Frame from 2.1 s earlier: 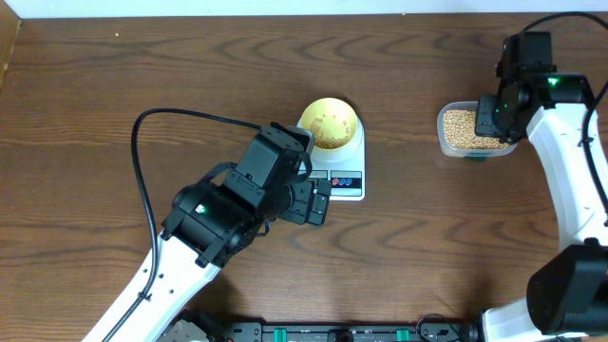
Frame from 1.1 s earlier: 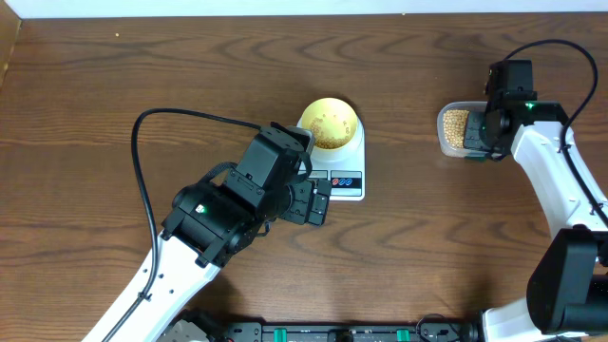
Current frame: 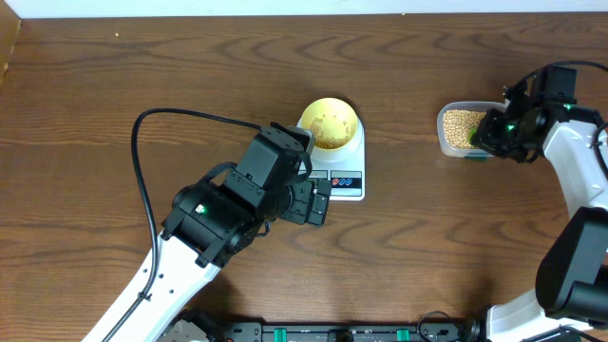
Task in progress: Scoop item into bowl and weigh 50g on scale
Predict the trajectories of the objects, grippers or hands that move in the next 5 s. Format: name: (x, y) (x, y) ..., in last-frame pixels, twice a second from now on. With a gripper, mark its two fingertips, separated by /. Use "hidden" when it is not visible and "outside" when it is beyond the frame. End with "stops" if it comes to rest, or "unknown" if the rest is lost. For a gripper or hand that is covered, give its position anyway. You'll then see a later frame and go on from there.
green plastic scoop: (475, 136) (477, 135) (475, 132) (492, 121) (499, 114) (465, 107) (397, 94) (351, 90) (343, 99) (341, 111) (343, 117)
robot's right gripper: (474, 139)/(474, 139) (486, 136)/(486, 136) (487, 134)/(487, 134) (506, 127)/(506, 127) (520, 126)/(520, 126) (491, 117)/(491, 117) (419, 105)/(419, 105) (375, 95)/(375, 95) (368, 95)/(368, 95) (364, 115)/(364, 115) (363, 125)/(363, 125)

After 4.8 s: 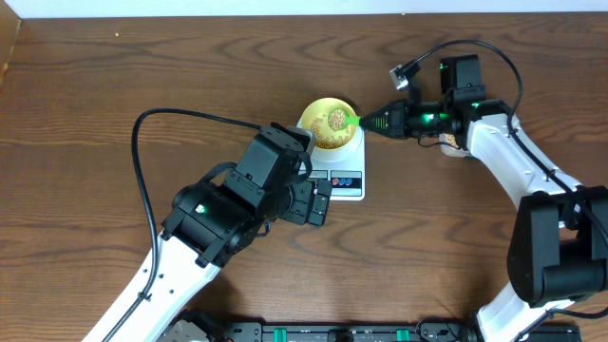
green plastic scoop: (344, 120) (342, 113) (341, 112) (340, 109) (341, 104) (343, 104) hidden (497, 141) (489, 142) (482, 143) (478, 141)
robot's right gripper: (362, 121)/(362, 121) (358, 115)/(358, 115) (352, 115)/(352, 115) (351, 120)/(351, 120) (351, 114)/(351, 114) (364, 109)/(364, 109) (476, 109)/(476, 109) (492, 135)/(492, 135) (491, 131)/(491, 131) (472, 138)/(472, 138) (480, 137)/(480, 137)

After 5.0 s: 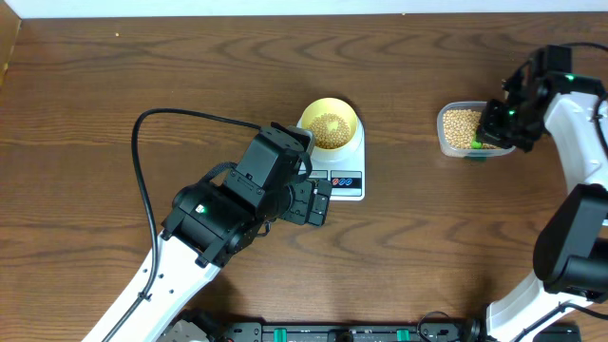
green plastic scoop: (478, 141) (471, 135) (486, 132) (489, 121) (460, 107) (405, 97) (358, 97) (334, 105) (336, 113) stops
robot's right gripper: (480, 137)/(480, 137) (480, 132)/(480, 132) (500, 132)/(500, 132) (507, 131)/(507, 131) (504, 110)/(504, 110) (440, 101)/(440, 101) (378, 100)/(378, 100) (354, 107)/(354, 107) (354, 115)/(354, 115) (354, 118)/(354, 118) (351, 120)/(351, 120)

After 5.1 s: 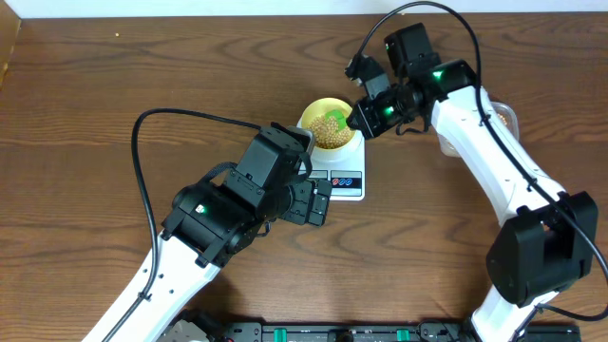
green plastic scoop: (336, 118) (338, 118) (333, 119) (343, 104) (365, 80) (500, 112) (501, 127) (488, 140) (479, 140) stops
robot's right gripper: (351, 122)/(351, 122) (351, 123)/(351, 123) (347, 128)/(347, 128) (343, 128)/(343, 128) (385, 92)/(385, 92) (494, 104)/(494, 104) (495, 121)/(495, 121) (482, 134)/(482, 134) (486, 138)/(486, 138) (476, 135)/(476, 135) (490, 142)/(490, 142)

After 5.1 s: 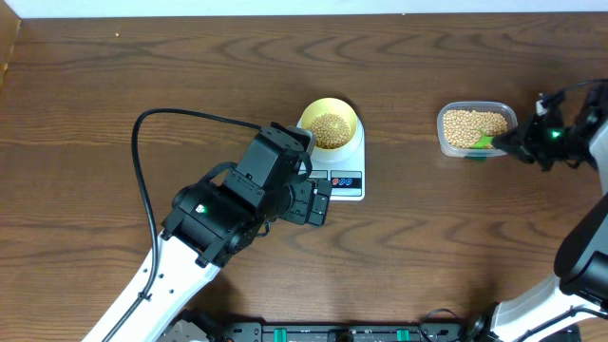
green plastic scoop: (483, 139) (491, 129) (488, 118) (483, 106) (451, 98) (387, 97) (352, 103) (341, 116) stops
robot's right gripper: (497, 141)/(497, 141) (510, 134)/(510, 134) (506, 124)/(506, 124) (504, 116)/(504, 116) (478, 108)/(478, 108) (405, 96)/(405, 96) (373, 105)/(373, 105) (356, 118)/(356, 118) (363, 121)/(363, 121) (361, 119)/(361, 119) (358, 119)/(358, 119)

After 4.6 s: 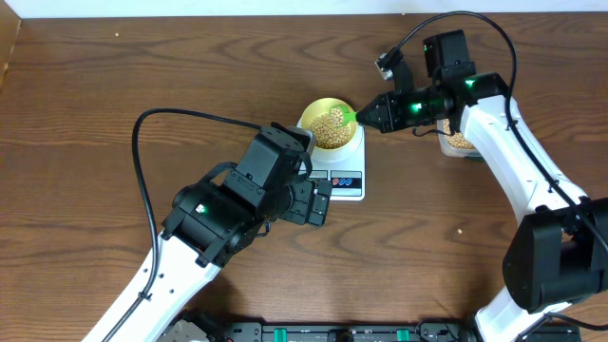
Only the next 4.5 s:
green plastic scoop: (344, 115) (341, 117) (339, 118) (337, 117) (338, 119) (336, 120) stops
robot's right gripper: (360, 117)/(360, 117) (356, 118)/(356, 118) (353, 120)/(353, 120) (352, 120)/(352, 120) (354, 123)/(354, 123) (357, 123)/(357, 123) (348, 130)/(348, 130) stops

